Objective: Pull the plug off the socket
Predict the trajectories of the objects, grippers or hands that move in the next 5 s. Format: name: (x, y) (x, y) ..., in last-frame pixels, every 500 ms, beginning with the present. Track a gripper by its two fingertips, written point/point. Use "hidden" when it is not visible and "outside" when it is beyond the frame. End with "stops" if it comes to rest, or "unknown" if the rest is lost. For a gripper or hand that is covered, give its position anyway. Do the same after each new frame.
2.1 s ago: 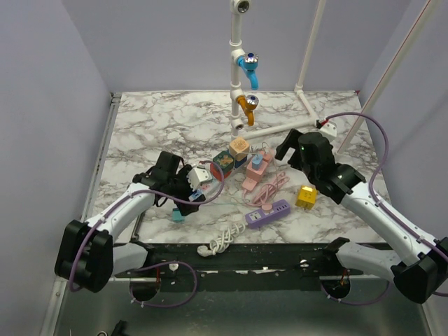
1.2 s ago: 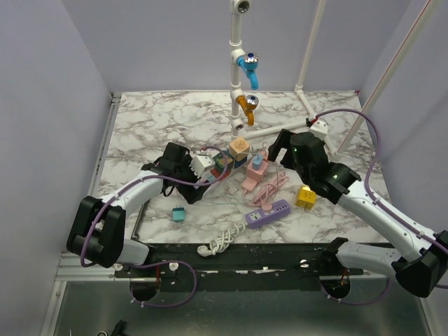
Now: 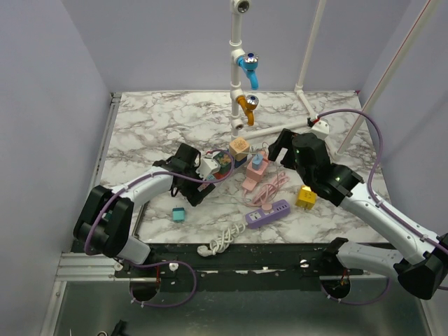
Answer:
red cube socket: (219, 170) (220, 173) (221, 167) (222, 165) (219, 165) (217, 165) (216, 165) (218, 165) (223, 167) (222, 149) (234, 151)
dark green cube plug: (222, 160) (224, 164) (231, 158) (229, 153) (227, 153) (225, 153) (223, 153) (226, 154) (231, 156) (237, 139) (249, 141)
robot's left gripper: (187, 185)/(201, 202) (186, 188)/(198, 202) (187, 180)/(199, 195) (187, 178)/(201, 191) (185, 180)/(199, 193) (184, 182)/(198, 195) (183, 183)/(197, 195) (184, 183)/(198, 195) (186, 185)/(200, 197) (183, 188)/(196, 201) (183, 183)/(197, 198)
robot's right gripper: (270, 147)/(293, 153) (271, 145)/(291, 151) (253, 154)/(274, 156) (227, 172)/(247, 168) (215, 173)/(234, 168) (210, 173)/(227, 168) (210, 171)/(223, 167) (214, 172)/(227, 168) (218, 172)/(232, 169) (216, 155)/(230, 152) (229, 156)/(243, 153)

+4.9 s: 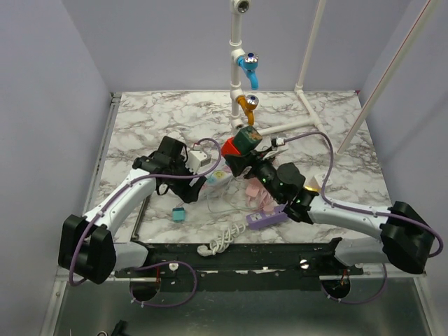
red cube socket: (232, 148) (243, 160) (235, 155) (231, 146) (226, 144) (222, 144) (219, 146) (212, 152) (214, 170) (212, 172) (212, 174)
dark green cube plug: (247, 139) (258, 150) (251, 144) (251, 135) (247, 133) (242, 134) (240, 137) (235, 144) (237, 167) (236, 170) (235, 174)
white power strip: (217, 177) (209, 183) stops
small teal charger: (178, 214) (177, 223) stops
robot's left gripper: (184, 185)/(197, 198) (183, 165)/(198, 184) (187, 140)/(202, 168) (204, 144)/(219, 174) (211, 136)/(228, 164) (212, 130)/(231, 157) (216, 136)/(228, 153) (210, 141)/(221, 159) (214, 158)/(222, 177) (213, 161)/(219, 180) (212, 161)/(218, 179)
robot's right gripper: (226, 155)/(240, 152) (239, 166)/(252, 163) (230, 162)/(242, 157) (226, 150)/(234, 147) (221, 150)/(228, 146) (215, 153)/(221, 149) (214, 154)/(219, 150) (245, 159)/(253, 149) (227, 168)/(241, 148) (227, 180)/(237, 161) (225, 181)/(235, 163)

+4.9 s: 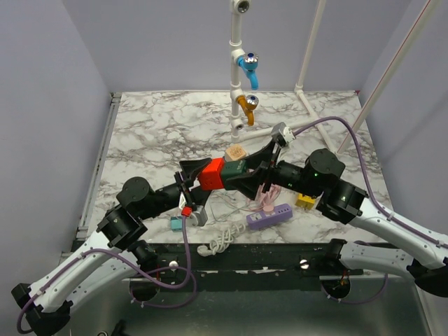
red cube socket: (211, 174) (212, 173) (211, 173) (206, 173) (192, 171) hidden hidden hidden (161, 209) stops
dark green cube plug: (234, 174) (235, 174) (241, 177) (251, 177) (266, 162) hidden hidden hidden (321, 197) (318, 202) (310, 212)
yellow cube adapter: (306, 197) (306, 197) (306, 197) (306, 197) (306, 197) (306, 197) (306, 197) (306, 197) (305, 197) (298, 195) (295, 194)
robot's left gripper: (212, 162)/(218, 180) (213, 160)/(218, 178) (214, 162)/(218, 179) (202, 160)/(207, 177) (189, 163)/(195, 179) (158, 182)/(168, 196) (155, 203)/(163, 216) (155, 202)/(163, 216) (153, 184)/(166, 206) (157, 174)/(170, 198) (162, 176)/(174, 200)
robot's right gripper: (226, 180)/(236, 163) (226, 178)/(234, 164) (231, 181)/(239, 168) (248, 180)/(258, 167) (258, 161)/(273, 158) (298, 155)/(314, 162) (317, 172)/(331, 183) (323, 176)/(336, 188) (322, 186)/(332, 199) (318, 196)/(328, 210) (311, 192)/(324, 211)

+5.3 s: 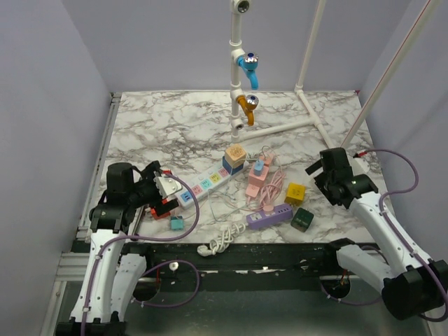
white power strip: (209, 183) (209, 183) (209, 183) (209, 183) (209, 183) (209, 182) (209, 181) (206, 174) stops
robot's right gripper: (311, 172)/(327, 193) (269, 148)/(294, 155) (219, 154)/(244, 146) (220, 157)/(243, 148) (228, 168)/(253, 162) (225, 172)/(249, 169) (222, 165)/(246, 165) (221, 172)/(242, 171) (221, 170)/(242, 170) (223, 169)/(238, 167) (227, 168)/(231, 167)

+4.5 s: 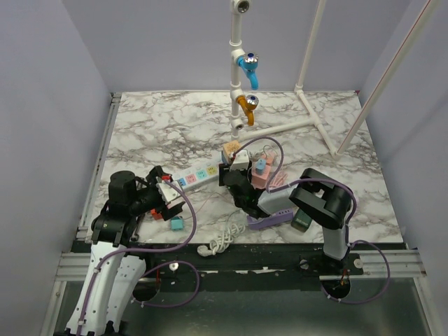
white power strip: (206, 174) (206, 174) (207, 173) (212, 171) (216, 169) (216, 168) (215, 167) (215, 166) (210, 175) (208, 182) (208, 183)
robot's left gripper: (173, 176)/(185, 201) (173, 177)/(185, 202) (173, 176)/(186, 201) (178, 169)/(188, 190) (178, 172)/(185, 191) (178, 169)/(184, 187) (180, 167)/(184, 185) (179, 166)/(183, 181) (176, 170)/(182, 186) (174, 181)/(182, 196) (175, 181)/(183, 196)
robot's right gripper: (223, 169)/(239, 167) (227, 168)/(231, 167) (222, 171)/(241, 168) (228, 170)/(248, 169) (230, 172)/(249, 171) (229, 169)/(248, 168) (229, 168)/(248, 167) (229, 166)/(248, 166) (219, 163)/(238, 162) (200, 174)/(217, 173) (210, 176)/(229, 177)

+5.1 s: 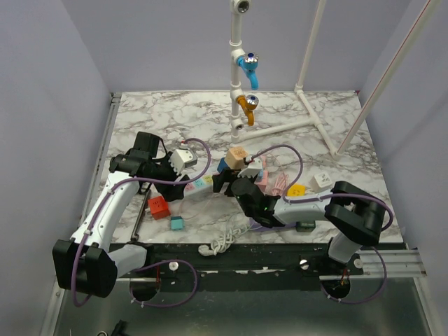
beige cube plug: (237, 158) (238, 156) (230, 158) (226, 156) (225, 155) (225, 154) hidden hidden hidden hidden hidden
white power strip: (208, 183) (208, 181) (206, 195) (204, 192) (203, 190) (202, 189) (202, 189) stops
pink socket with blue charger: (260, 178) (261, 178) (260, 176) (257, 173) (255, 170) (255, 167) (255, 168) (255, 169) stops
robot's left gripper: (175, 181)/(183, 196) (175, 180)/(183, 195) (177, 185)/(184, 199) (181, 192)/(182, 193) (180, 187)/(185, 199) (180, 175)/(190, 197) (194, 147)/(207, 167) (213, 154)/(227, 169) (217, 150)/(234, 165) (217, 153)/(234, 167) (220, 156)/(232, 166)
robot's right gripper: (214, 176)/(233, 177) (222, 169)/(242, 172) (219, 168)/(237, 169) (214, 168)/(234, 167) (214, 168)/(233, 165) (218, 168)/(238, 165) (246, 167)/(265, 168) (270, 167)/(289, 172) (271, 166)/(291, 171) (275, 164)/(295, 169) (276, 163)/(296, 169)

